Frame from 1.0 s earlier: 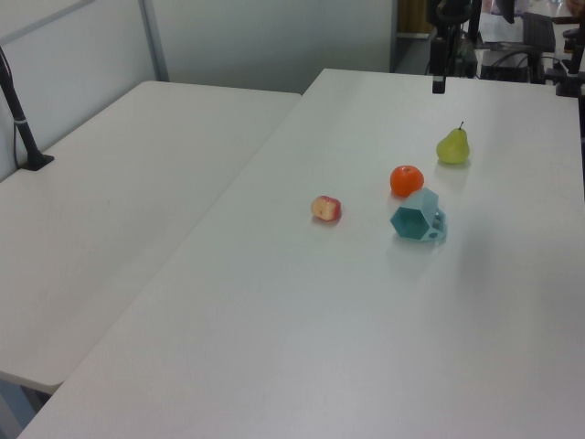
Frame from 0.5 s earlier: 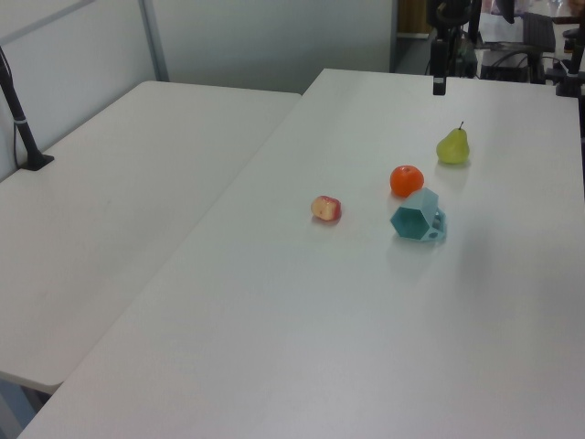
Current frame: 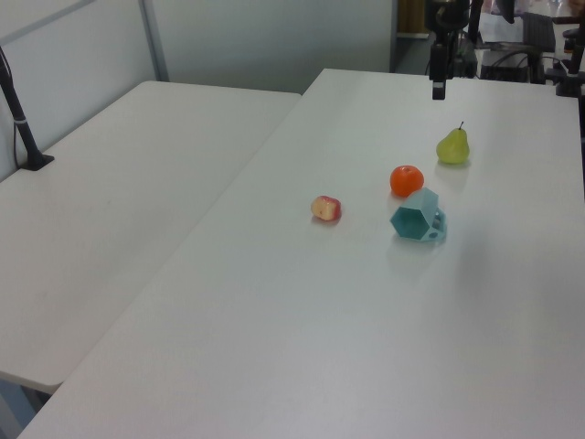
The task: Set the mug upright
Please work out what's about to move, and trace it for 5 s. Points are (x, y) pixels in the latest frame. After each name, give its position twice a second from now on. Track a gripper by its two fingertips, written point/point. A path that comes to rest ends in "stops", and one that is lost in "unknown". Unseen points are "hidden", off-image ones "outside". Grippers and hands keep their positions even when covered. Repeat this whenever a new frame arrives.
teal hexagonal mug: (418, 216) (418, 216) (418, 216) (418, 216) (419, 213) (425, 195) (425, 179) (413, 193) (403, 215) (396, 227) (396, 227)
gripper: (449, 80)/(440, 99) (441, 104)/(431, 135) (427, 149)/(420, 190) (424, 182)/(418, 224) (436, 185)/(432, 216) (435, 181)/(434, 185) (437, 167)/(436, 171) (411, 181)/(410, 184) (402, 203)/(401, 205) (398, 210)/(398, 219) (397, 160)/(396, 183)

